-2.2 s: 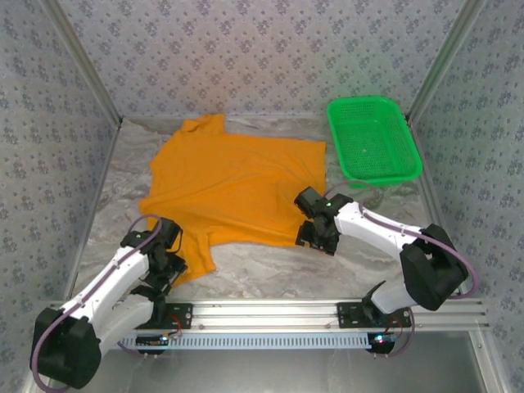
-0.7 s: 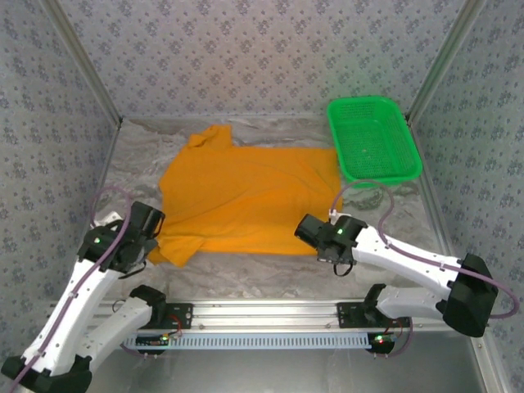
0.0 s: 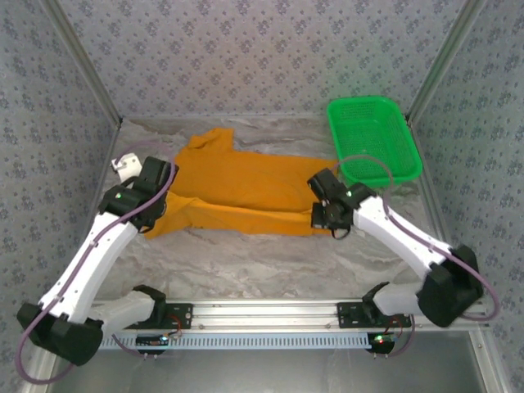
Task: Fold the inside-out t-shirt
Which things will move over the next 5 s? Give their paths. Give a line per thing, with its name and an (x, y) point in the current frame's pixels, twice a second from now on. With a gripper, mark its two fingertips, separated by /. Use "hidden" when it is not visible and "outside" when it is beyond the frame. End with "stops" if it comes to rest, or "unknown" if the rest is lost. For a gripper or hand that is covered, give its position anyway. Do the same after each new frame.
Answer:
orange t-shirt: (241, 191) (242, 196) (242, 196) (242, 196) (242, 199) (242, 201) (242, 201) (241, 201) (242, 210) (241, 210) (240, 214)
robot's left gripper: (128, 190)/(128, 190) (135, 207)/(135, 207) (159, 189)/(182, 183) (154, 241)/(174, 228) (163, 248)/(163, 248) (155, 249)/(158, 247) (157, 249)/(161, 246) (158, 247)/(158, 247) (154, 247)/(157, 243) (146, 235)/(156, 224) (168, 232)/(180, 224)
robot's right gripper: (323, 222)/(324, 222) (329, 257)/(330, 258) (327, 220)/(340, 225) (322, 243)/(338, 245) (330, 245)/(331, 245) (346, 243)/(353, 245) (312, 240)/(324, 243) (326, 240)/(327, 241) (335, 261)/(343, 263) (293, 222)/(305, 222) (283, 238)/(294, 237)

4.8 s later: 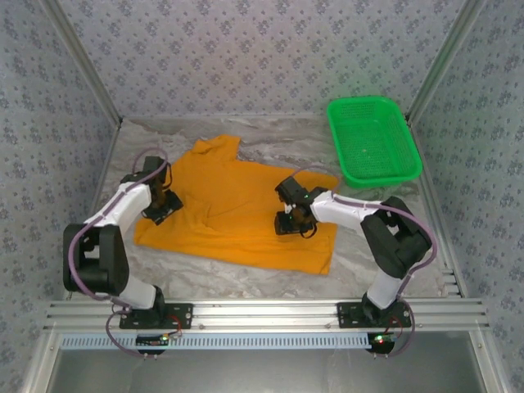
orange t-shirt: (240, 210) (240, 219) (240, 219) (240, 219) (240, 219) (242, 215) (244, 211) (247, 222) stops
robot's left gripper: (164, 218)/(175, 210) (160, 248)/(175, 238) (169, 159)/(189, 154) (191, 140)/(207, 145) (200, 149)/(212, 155) (201, 154)/(201, 154) (197, 138)/(197, 138) (181, 181)/(192, 190) (196, 195)/(212, 197) (196, 195)/(213, 199) (186, 200)/(204, 201)
robot's right gripper: (280, 230)/(291, 229) (307, 209)/(322, 207) (314, 169)/(330, 169) (312, 178)/(327, 169) (320, 190)/(328, 177) (327, 185)/(327, 185) (327, 171)/(327, 170) (330, 216)/(332, 206) (293, 194)/(298, 181) (322, 211)/(328, 199) (337, 210)/(340, 202)

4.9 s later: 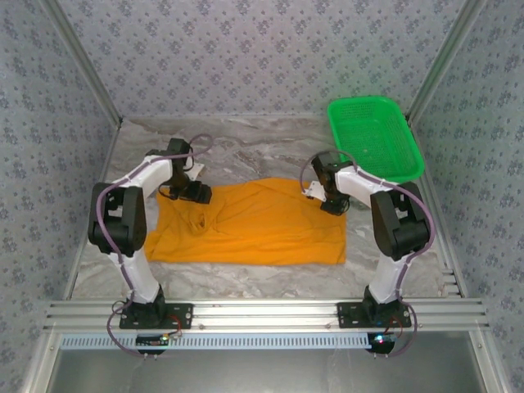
orange t-shirt: (247, 224) (247, 224) (246, 221) (246, 214) (247, 208) (248, 205) (248, 204) (250, 205) (252, 213) stops
robot's left gripper: (188, 200)/(206, 202) (206, 198)/(207, 198) (198, 165)/(198, 165) (203, 163)/(203, 163) (206, 137)/(206, 137) (208, 136)/(208, 136) (208, 137)/(208, 137) (207, 147)/(207, 148) (211, 185)/(220, 207) (145, 188)/(171, 175) (155, 209)/(171, 189)
robot's right gripper: (336, 210)/(339, 204) (338, 208)/(340, 204) (331, 211)/(336, 200) (334, 206)/(334, 206) (336, 186)/(337, 183) (326, 185)/(329, 178) (325, 174)/(325, 173) (334, 158)/(334, 158) (337, 179)/(337, 172) (232, 194)/(231, 182) (197, 229)/(194, 218)

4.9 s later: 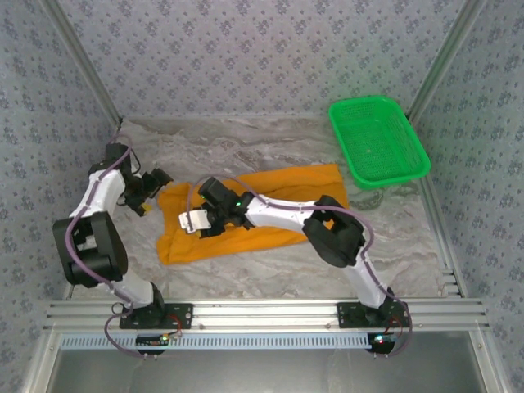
robot's left gripper: (152, 207)/(169, 186) (164, 207)/(179, 189) (169, 196)/(178, 184) (165, 185)/(165, 185) (153, 186)/(156, 181) (172, 206)/(176, 200) (171, 200)/(174, 197) (165, 181)/(165, 181) (153, 184)/(158, 177) (190, 220)/(198, 214) (180, 236)/(189, 231)
robot's right gripper: (199, 231)/(196, 219) (197, 213)/(197, 212) (209, 169)/(209, 168) (209, 177)/(209, 176) (197, 230)/(195, 223) (201, 222)/(202, 210) (198, 220)/(198, 219) (183, 207)/(184, 207) (176, 222)/(178, 213) (246, 167)/(255, 161) (297, 218)/(306, 219)

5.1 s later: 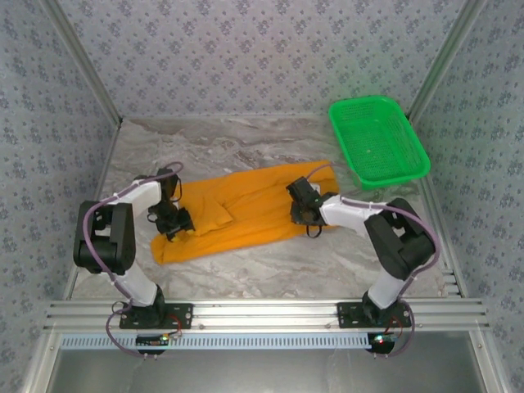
orange t-shirt: (246, 210) (231, 204) (235, 202) (245, 201) (257, 199) (257, 199) (258, 198) (265, 216) (274, 238) (281, 256) (282, 260)
robot's left gripper: (181, 239)/(190, 235) (211, 254)/(221, 250) (288, 244)/(298, 242) (229, 220)/(240, 218) (255, 248)/(265, 251) (251, 228)/(263, 251) (243, 247)/(246, 277) (248, 252)/(249, 273) (256, 280)/(256, 280) (254, 279)/(254, 279) (246, 264)/(246, 264)
robot's right gripper: (298, 215)/(306, 216) (263, 160)/(273, 162) (285, 159)/(299, 163) (268, 189)/(277, 190) (272, 173)/(280, 174) (293, 168)/(308, 148) (312, 260)/(304, 230) (312, 254)/(308, 240) (318, 259)/(318, 258) (338, 264)/(337, 263) (327, 246)/(327, 246)

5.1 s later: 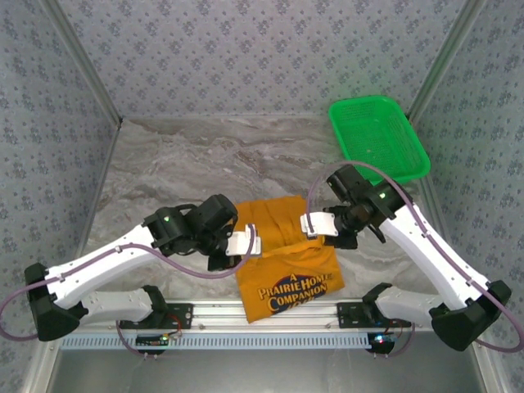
orange t-shirt: (282, 260) (282, 254) (279, 246) (275, 240) (275, 240) (275, 240) (275, 240) (275, 240) (277, 239) (270, 233) (269, 230)
robot's left gripper: (245, 260)/(245, 260) (246, 238)/(246, 238) (236, 219)/(236, 219) (207, 168)/(227, 187) (215, 203)/(238, 198) (218, 214)/(234, 208) (217, 224)/(231, 216) (228, 219)/(230, 218) (233, 209)/(233, 209) (231, 195)/(234, 193) (214, 189)/(227, 180)
robot's right gripper: (323, 240)/(323, 240) (316, 221)/(316, 220) (310, 204)/(310, 203) (298, 189)/(307, 175) (296, 185)/(320, 172) (251, 243)/(268, 229) (220, 245)/(228, 236) (236, 244)/(238, 242) (238, 235)/(239, 235) (227, 248)/(227, 247) (259, 209)/(274, 201)

